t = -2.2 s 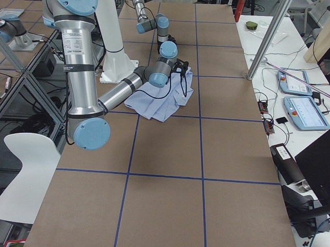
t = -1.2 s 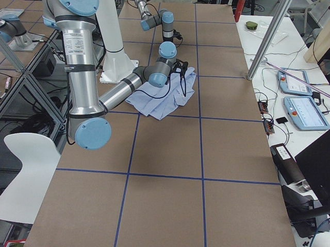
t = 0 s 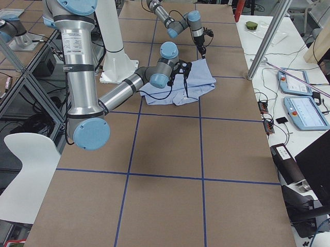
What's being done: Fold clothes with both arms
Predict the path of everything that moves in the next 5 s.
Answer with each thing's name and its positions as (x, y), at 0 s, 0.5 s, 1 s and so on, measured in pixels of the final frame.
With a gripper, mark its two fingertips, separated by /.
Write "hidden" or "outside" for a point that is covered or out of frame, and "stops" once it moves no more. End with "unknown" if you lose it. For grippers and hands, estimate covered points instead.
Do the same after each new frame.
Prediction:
light blue shirt: (181, 84) (186, 82) (190, 81) stops
robot's left gripper: (206, 59)/(206, 59) (216, 59)/(216, 59) (220, 60)/(220, 61) (220, 57)/(222, 59) (212, 46)/(214, 48) (201, 36)/(202, 39) (198, 34)/(200, 37) (198, 35)/(199, 38) (197, 37)/(198, 39) (194, 39)/(196, 42) (193, 41)/(195, 43)
robot's right gripper: (177, 71)/(172, 84) (178, 71)/(174, 84) (177, 71)/(173, 83) (178, 71)/(175, 84) (181, 70)/(179, 81) (184, 67)/(184, 76) (186, 71)/(187, 79) (185, 75)/(186, 82) (184, 78)/(184, 84) (186, 85)/(188, 91) (186, 92)/(189, 98)

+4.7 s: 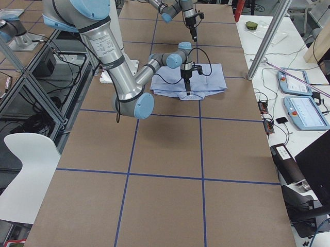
robot's left gripper: (193, 40)/(195, 42) (193, 41)/(195, 43) (193, 41)/(194, 44) (192, 42)/(194, 44) (191, 43)/(193, 45) (191, 43)/(193, 45) (190, 44)/(192, 46) (189, 45)/(191, 47) (189, 45)/(190, 47) (186, 45)/(187, 47) (174, 50)/(175, 52)
robot's right gripper: (186, 89)/(188, 96) (187, 88)/(189, 95) (184, 78)/(187, 85) (181, 80)/(185, 86) (181, 83)/(184, 89) (181, 85)/(184, 91) (182, 87)/(185, 92) (185, 89)/(188, 95) (187, 96)/(191, 102) (184, 87)/(188, 94) (178, 78)/(181, 87)

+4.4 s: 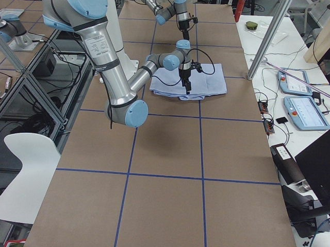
robot's left gripper: (187, 45)/(189, 47) (176, 49)/(178, 50) (162, 57)/(164, 59) (152, 61)/(154, 65) (151, 63)/(153, 66) (154, 64)/(156, 66) (155, 66)/(157, 68) (156, 66)/(158, 68) (157, 66)/(157, 67) stops
robot's right gripper: (185, 90)/(189, 97) (179, 79)/(182, 88) (176, 75)/(177, 84) (174, 72)/(175, 82) (174, 72)/(175, 82) (174, 72)/(175, 82) (174, 72)/(175, 82) (174, 72)/(175, 82) (174, 72)/(175, 82) (174, 72)/(174, 82) (171, 70)/(170, 80)

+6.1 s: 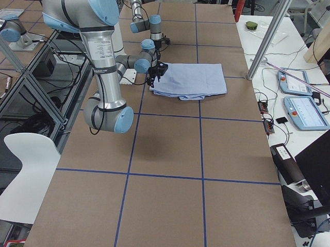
light blue shirt: (188, 81) (188, 81) (188, 81) (188, 81) (188, 81) (188, 81) (188, 81) (189, 81) (188, 80) (187, 78) (183, 77)
robot's left gripper: (157, 65)/(157, 65) (157, 65)/(157, 65) (157, 65)/(157, 65) (157, 65)/(157, 65) (157, 65)/(157, 65) (157, 65)/(157, 65) (157, 65)/(157, 65) (157, 65)/(157, 65) (157, 64)/(157, 65) (155, 60)/(155, 60) (151, 54)/(151, 54)
robot's right gripper: (159, 79)/(154, 87) (156, 83)/(150, 90) (155, 84)/(149, 92) (156, 85)/(150, 92) (156, 85)/(150, 93) (156, 86)/(150, 93) (155, 87)/(151, 92) (154, 89)/(154, 90) (155, 86)/(155, 86) (154, 81)/(153, 81) (149, 74)/(149, 75)

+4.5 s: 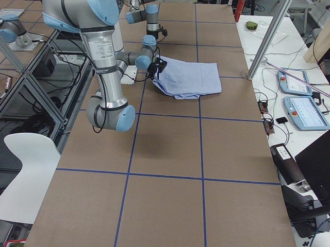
light blue shirt: (187, 78) (182, 77) (178, 76) (174, 75) (173, 75) (177, 74) (179, 74) (180, 73) stops
robot's left gripper: (155, 59)/(155, 59) (150, 54)/(150, 54) (142, 50)/(142, 50) (139, 47)/(139, 47) (146, 45)/(146, 45) (161, 44)/(161, 44) (172, 50)/(172, 50) (180, 53)/(180, 53) (187, 56)/(187, 56) (189, 56)/(189, 56) (190, 53)/(193, 55)
robot's right gripper: (153, 81)/(153, 81) (148, 74)/(148, 74) (141, 69)/(141, 69) (139, 66)/(139, 66) (155, 63)/(155, 63) (172, 62)/(172, 63) (181, 67)/(181, 67) (186, 73)/(186, 73) (189, 73)/(189, 74) (192, 73)/(191, 76) (196, 68)/(193, 77)

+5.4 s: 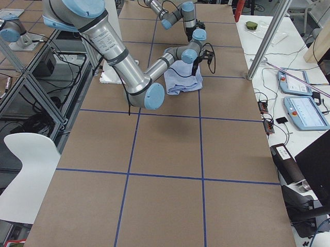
robot's left gripper: (191, 49)/(195, 52) (197, 35)/(199, 39) (200, 12)/(199, 17) outside/(190, 1) outside outside outside outside/(181, 1) stops
robot's right gripper: (196, 66)/(193, 76) (202, 75)/(202, 85) (208, 97)/(211, 109) (195, 133)/(200, 148) (186, 151)/(189, 168) (177, 163)/(177, 182) (177, 165)/(176, 184) (177, 163)/(176, 182) (176, 164)/(175, 182) (175, 165)/(174, 184) (178, 161)/(176, 181)

